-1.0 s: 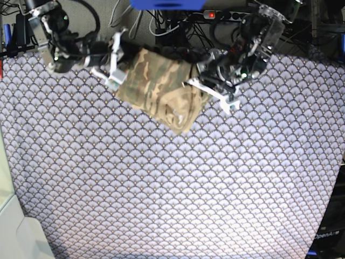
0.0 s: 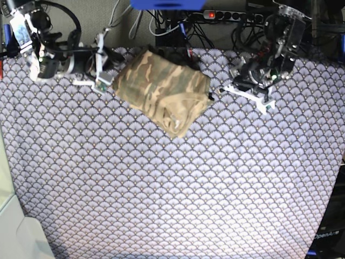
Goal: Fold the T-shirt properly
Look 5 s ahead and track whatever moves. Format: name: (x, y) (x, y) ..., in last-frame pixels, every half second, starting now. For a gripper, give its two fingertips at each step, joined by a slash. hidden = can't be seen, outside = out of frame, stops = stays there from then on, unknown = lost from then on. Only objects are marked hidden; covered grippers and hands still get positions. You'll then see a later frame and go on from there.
camouflage T-shirt: (163, 91) (161, 94) (158, 97) (157, 99) (158, 98) (159, 98) (160, 98) (159, 97) (158, 97) (157, 97) (154, 99)
robot's left gripper: (233, 82)/(232, 82) (200, 100)/(200, 101) (201, 132)/(200, 133) (232, 139)/(232, 139) (277, 104)/(276, 105) (279, 96)/(278, 97) (278, 92)/(277, 92) (274, 96)/(273, 96) (243, 107)/(243, 107) (211, 114)/(210, 115) (189, 131)/(188, 132)
robot's right gripper: (122, 59)/(121, 60) (146, 57)/(145, 57) (152, 56)/(151, 56) (130, 62)/(129, 63) (152, 75)/(152, 76) (167, 74)/(166, 75) (178, 76)/(177, 77) (183, 98)/(182, 99) (162, 130)/(162, 131) (104, 135)/(103, 136) (99, 98)/(98, 98)

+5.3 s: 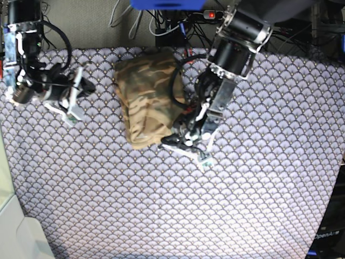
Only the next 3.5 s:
robot's left gripper: (184, 136)/(183, 137) (195, 151)/(194, 151) (244, 91)/(244, 91) (245, 22)/(245, 22) outside (252, 1)/(252, 1) (244, 7)/(244, 7) (236, 5)/(236, 5)
robot's right gripper: (95, 90)/(94, 91) (83, 86)/(82, 87) (45, 55)/(44, 55) (32, 31)/(31, 32) outside outside (103, 7)/(102, 7) (97, 11)/(96, 11)

